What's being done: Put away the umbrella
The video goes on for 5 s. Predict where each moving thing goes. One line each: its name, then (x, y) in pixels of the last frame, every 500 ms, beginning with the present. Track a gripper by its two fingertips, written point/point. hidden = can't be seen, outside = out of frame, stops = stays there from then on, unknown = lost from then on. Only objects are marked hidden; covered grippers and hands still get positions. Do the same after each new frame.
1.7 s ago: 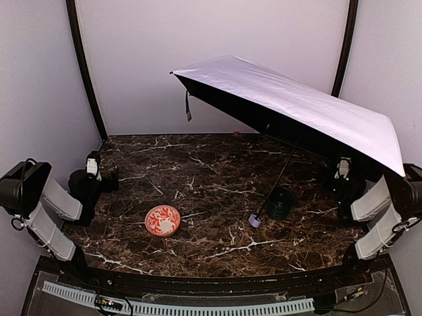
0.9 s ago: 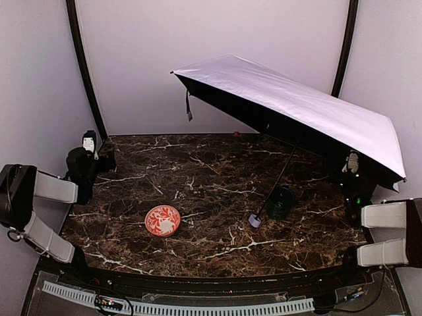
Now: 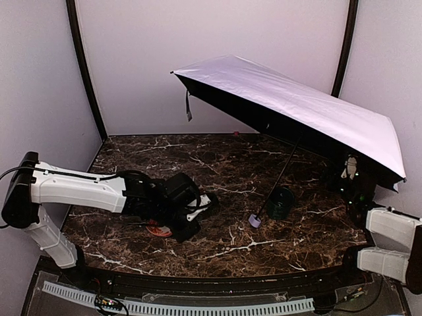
red and white patterned bowl: (163, 221) hidden hidden hidden (162, 162) (171, 146) (174, 142) stops
dark green mug: (280, 203) (280, 203) (280, 203) (280, 203) (280, 203) (280, 203) (280, 203) (280, 203) (280, 203) (282, 202) (297, 191)
left gripper: (178, 228)/(175, 214) (173, 232)/(171, 220) (165, 224)/(163, 215) (155, 198)/(153, 193) (159, 168)/(157, 164) (170, 152)/(167, 148) (177, 163)/(173, 154) (196, 180)/(190, 167) (205, 188)/(198, 174) (204, 192)/(198, 177) (214, 195)/(209, 180)
right gripper: (325, 169)/(340, 169) (325, 169)/(340, 169) (325, 169)/(340, 169) (326, 169)/(341, 169) (328, 169)/(343, 169) (325, 170)/(339, 169) (315, 182)/(323, 174) (293, 199)/(296, 187) (278, 204)/(281, 195) (273, 202)/(276, 196) (288, 189)/(292, 184)

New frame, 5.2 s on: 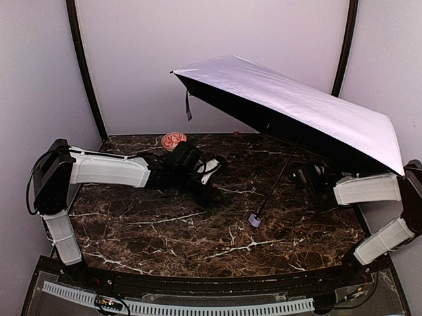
lavender umbrella with black lining: (290, 124) (290, 124) (290, 123) (282, 117) (259, 95) (248, 83) (251, 85) (253, 86) (251, 87) (248, 87) (244, 97)
left gripper: (224, 198)/(219, 183) (259, 218)/(256, 201) (264, 214)/(260, 204) (266, 212)/(261, 205) (259, 205)/(256, 198) (255, 202)/(253, 196) (256, 205)/(254, 199) (257, 208)/(254, 202) (257, 207)/(254, 201) (255, 204)/(252, 198) (248, 206)/(245, 200)
right gripper: (297, 182)/(301, 176) (297, 181)/(301, 172) (296, 182)/(300, 171) (295, 183)/(298, 169) (286, 156)/(282, 138) (279, 131)/(273, 113) (276, 117)/(275, 104) (274, 104)/(276, 96) (270, 101)/(274, 94) (267, 101)/(270, 94) (253, 115)/(256, 108)

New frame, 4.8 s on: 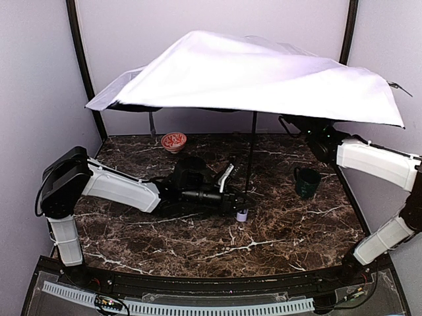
lavender umbrella with black lining: (246, 92) (241, 107) (237, 116) (240, 107) (243, 116) (272, 109) (275, 103) (278, 106) (265, 127) (264, 140) (251, 147)
left gripper: (251, 203)/(248, 197) (242, 211)/(240, 205) (235, 214)/(233, 208) (235, 201)/(234, 192) (234, 202)/(230, 185) (202, 194)/(191, 171) (162, 152)/(148, 137) (138, 130)/(133, 123) (157, 132)/(155, 124) (187, 139)/(184, 130) (199, 138)/(197, 128)
right gripper: (255, 107)/(258, 100) (248, 132)/(251, 124) (242, 153)/(244, 145) (239, 158)/(241, 151) (252, 150)/(254, 143) (278, 128)/(280, 120) (284, 115)/(286, 107) (286, 109)/(288, 101) (269, 121)/(271, 114) (254, 144)/(256, 137) (237, 166)/(239, 159)

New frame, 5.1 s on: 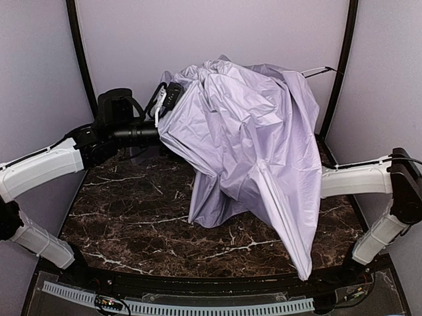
lavender umbrella with black lining: (246, 149) (248, 168) (243, 173) (225, 171) (205, 161) (200, 157) (195, 158) (192, 159) (190, 159) (198, 153) (198, 158)
left gripper: (201, 136)/(199, 127) (174, 139)/(166, 126) (160, 106)/(142, 85) (218, 122)/(204, 104) (213, 117)/(212, 109) (205, 126)/(204, 117) (198, 129)/(197, 120) (194, 130)/(193, 122) (194, 130)/(193, 122) (198, 125)/(198, 119) (207, 131)/(207, 124)
right gripper: (232, 171)/(234, 164) (254, 183)/(255, 176) (249, 185)/(250, 178) (238, 187)/(240, 180) (231, 189)/(232, 182) (233, 198)/(235, 187) (241, 189)/(257, 161) (286, 120)/(297, 105) (261, 122)/(265, 118) (295, 83)/(299, 79) (276, 107)/(278, 99)

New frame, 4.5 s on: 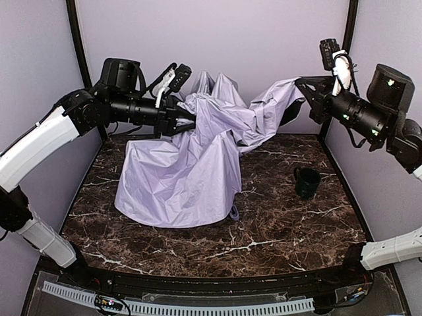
lavender umbrella with black lining: (198, 153) (198, 158) (199, 163) (200, 168) (203, 164) (213, 156) (228, 149) (235, 152) (231, 159) (230, 159) (229, 150)
left gripper: (198, 125)/(198, 118) (207, 131)/(207, 124) (216, 137)/(217, 130) (225, 143)/(226, 136) (224, 128)/(215, 108) (208, 105)/(193, 75) (195, 131)/(183, 103) (213, 129)/(209, 116) (224, 126)/(224, 117) (224, 129)/(223, 117) (212, 126)/(203, 107)
right gripper: (295, 83)/(299, 79) (276, 107)/(278, 99) (257, 132)/(257, 120) (238, 156)/(237, 140) (246, 153)/(246, 140) (252, 150)/(253, 139) (262, 144)/(263, 134) (253, 145)/(252, 134) (240, 153)/(240, 139) (241, 149)/(241, 136) (248, 143)/(250, 132)

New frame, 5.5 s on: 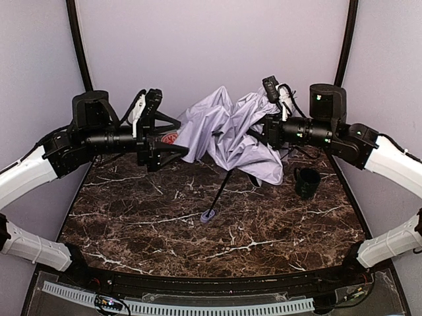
lavender umbrella with black lining: (231, 140) (240, 131) (239, 135) (240, 136) (189, 115) (190, 110) (195, 106) (213, 106) (256, 98) (226, 143) (241, 118)
left gripper: (189, 151)/(181, 124) (204, 186)/(200, 159) (225, 188)/(219, 168) (224, 177)/(220, 171) (206, 153)/(204, 148) (213, 153)/(210, 147) (221, 155)/(217, 148) (228, 160)/(221, 152) (205, 170)/(196, 159) (165, 150)/(164, 143) (156, 146)/(147, 132)
right gripper: (247, 132)/(251, 122) (252, 117)/(258, 109) (250, 123)/(255, 115) (250, 108)/(257, 104) (286, 83)/(290, 79) (231, 114)/(236, 109) (203, 132)/(208, 126) (213, 132)/(218, 127) (263, 118)/(267, 113) (249, 157)/(251, 151) (273, 130)/(275, 122)

